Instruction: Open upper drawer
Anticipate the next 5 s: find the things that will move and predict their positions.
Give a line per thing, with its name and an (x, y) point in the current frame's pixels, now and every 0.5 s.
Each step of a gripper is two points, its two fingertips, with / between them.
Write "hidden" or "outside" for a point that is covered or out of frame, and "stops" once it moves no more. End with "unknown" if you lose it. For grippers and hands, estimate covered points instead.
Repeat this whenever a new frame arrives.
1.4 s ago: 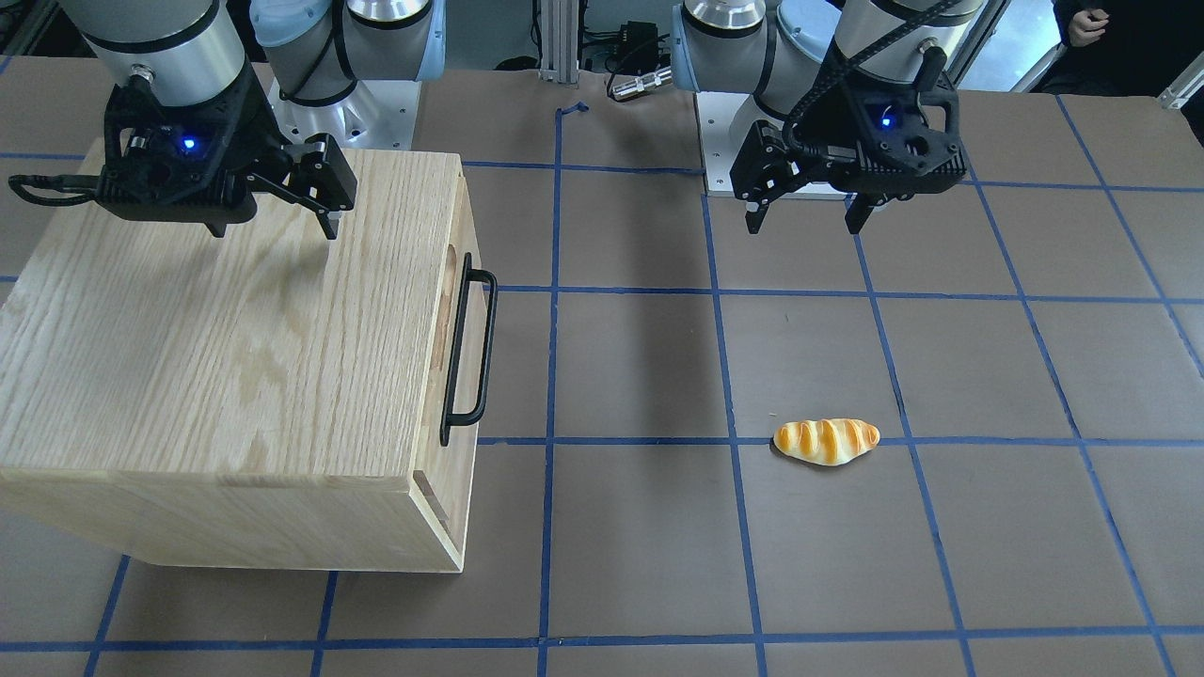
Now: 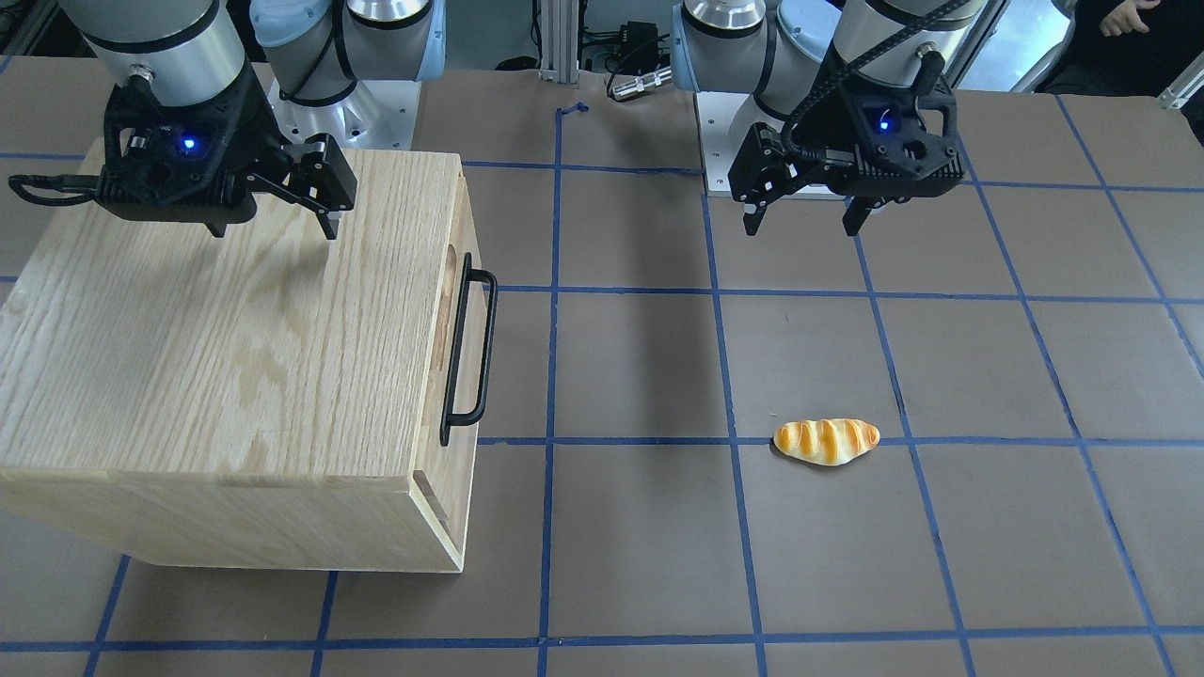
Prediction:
wooden upper drawer with black handle: (316, 357) (316, 357) (316, 357) (316, 357) (357, 357) (402, 357) (446, 357) (492, 358) (537, 359) (579, 359) (579, 359)
right gripper: (749, 235)/(850, 235) (649, 287)/(747, 297) (550, 337)/(646, 356) (488, 349)/(580, 377) (522, 367)/(611, 393) (564, 385)/(650, 409) (609, 395)/(692, 417) (674, 355)/(762, 371) (739, 314)/(831, 325) (801, 275)/(897, 280) (817, 255)/(916, 253)

